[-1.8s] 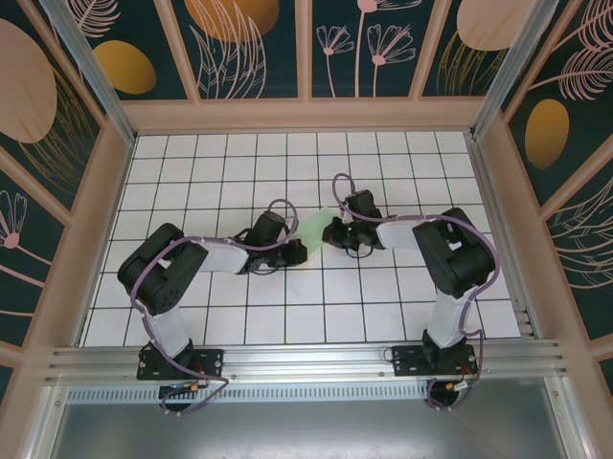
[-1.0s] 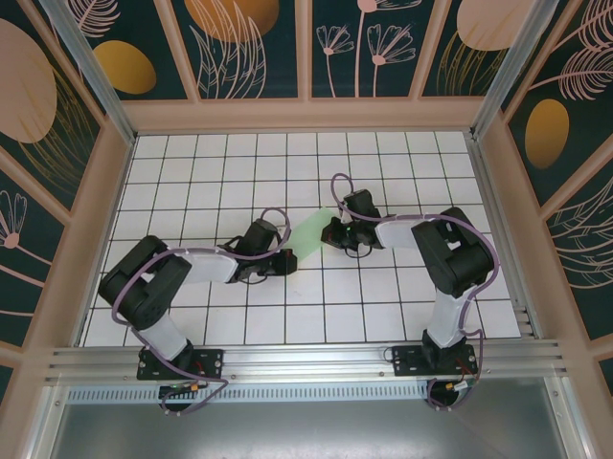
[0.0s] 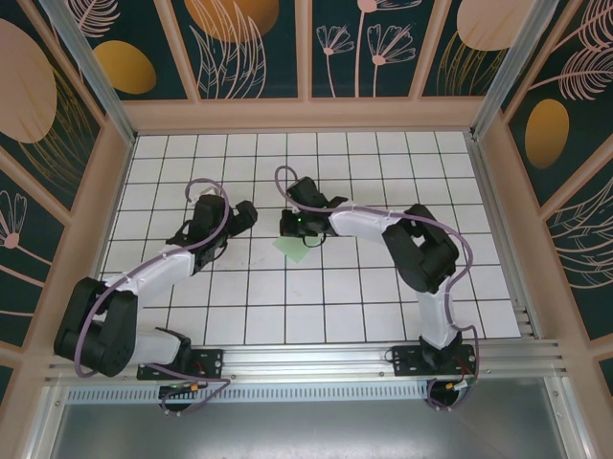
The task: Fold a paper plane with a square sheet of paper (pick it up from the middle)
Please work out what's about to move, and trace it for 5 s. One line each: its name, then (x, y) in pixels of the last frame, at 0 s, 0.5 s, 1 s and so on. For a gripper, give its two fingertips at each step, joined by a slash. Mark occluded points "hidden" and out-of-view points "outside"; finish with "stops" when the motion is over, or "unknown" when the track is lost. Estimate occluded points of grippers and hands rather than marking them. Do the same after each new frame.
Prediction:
light green paper sheet: (304, 232) (305, 235) (310, 244) stops
robot's left gripper: (222, 224)/(248, 210) (211, 229)/(237, 213) (229, 234)/(254, 222) (255, 241)/(274, 231) (278, 258)/(296, 248) (286, 264)/(303, 253) (291, 266)/(308, 256) (299, 259)/(310, 252) (305, 252)/(316, 245) (306, 248)/(312, 245) (307, 248)/(310, 246)
robot's right gripper: (285, 229)/(285, 229) (284, 240)/(284, 240) (300, 243)/(303, 243) (316, 227)/(320, 229) (317, 226)/(321, 228) (318, 226)/(321, 228) (318, 226)/(321, 228) (318, 226)/(321, 228) (320, 227)/(322, 228) (319, 229)/(324, 231) (314, 241)/(320, 243)

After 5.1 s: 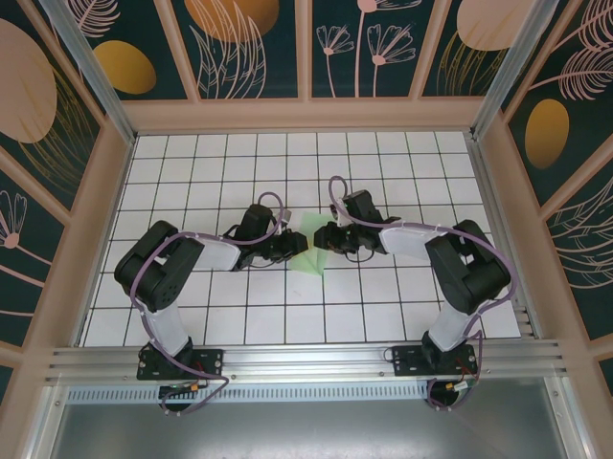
robot's right gripper: (314, 243)/(320, 245) (320, 249)/(321, 249) (324, 249)/(325, 249) stops

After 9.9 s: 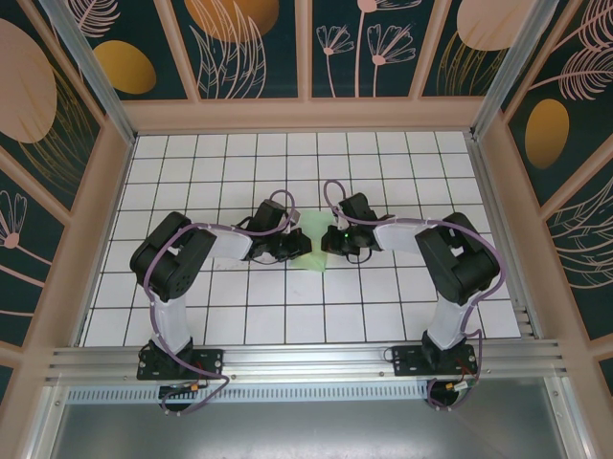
robot's right gripper: (323, 247)/(324, 248) (323, 247)/(324, 247) (320, 241)/(322, 241) (312, 245)/(313, 245) (312, 258)/(313, 258) (313, 261)/(315, 261) (313, 263)/(314, 263) (314, 265)/(315, 265) (320, 271)/(321, 271) (320, 255)/(320, 255) (319, 266)/(319, 266)

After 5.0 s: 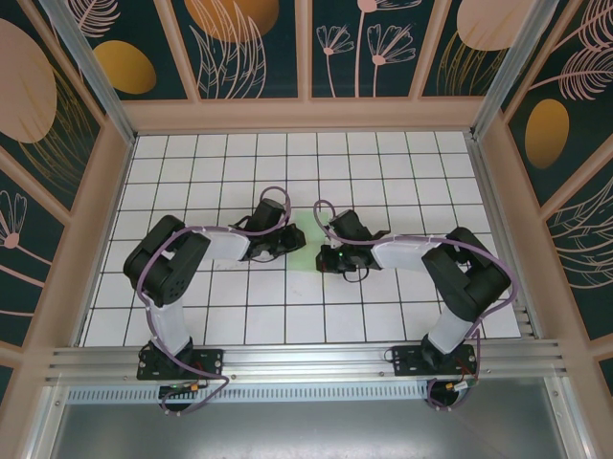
robot's left gripper: (301, 242)/(304, 241) (305, 239)/(309, 237) (312, 254)/(313, 253) (311, 257)/(312, 256) (309, 254)/(310, 254) (292, 239)/(292, 238) (285, 225)/(286, 225) (304, 241)/(305, 241) (299, 243)/(300, 242) stops

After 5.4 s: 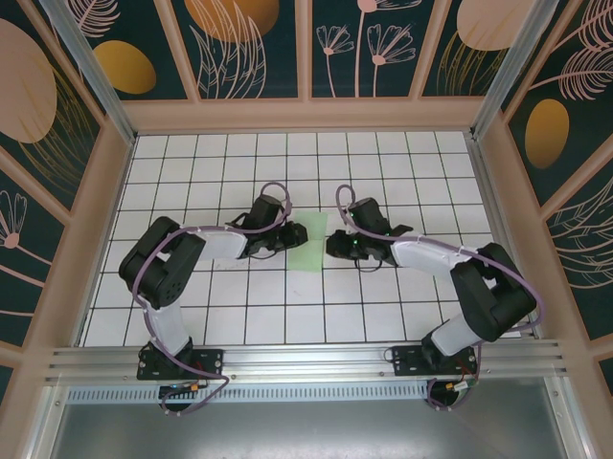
light green paper sheet: (307, 241) (307, 241) (307, 241) (308, 241) (309, 242) (309, 242) (307, 235) (297, 215) (289, 212) (280, 209) (275, 208)
robot's left gripper: (300, 239)/(306, 237) (292, 237)/(300, 234) (294, 242)/(301, 239) (294, 246)/(302, 242) (295, 248)/(304, 243) (301, 243)/(307, 239) (304, 241)/(305, 241) (288, 203)/(289, 203) (255, 194)/(256, 194) (284, 219)/(285, 220) (293, 230)/(304, 233)
robot's right gripper: (328, 249)/(332, 249) (320, 236)/(326, 237) (321, 241)/(322, 241) (322, 241)/(322, 241) (323, 243)/(324, 243) (324, 243)/(325, 243) (329, 226)/(341, 231) (347, 214)/(368, 223) (359, 218)/(384, 231) (377, 215)/(399, 232) (382, 215)/(405, 233)

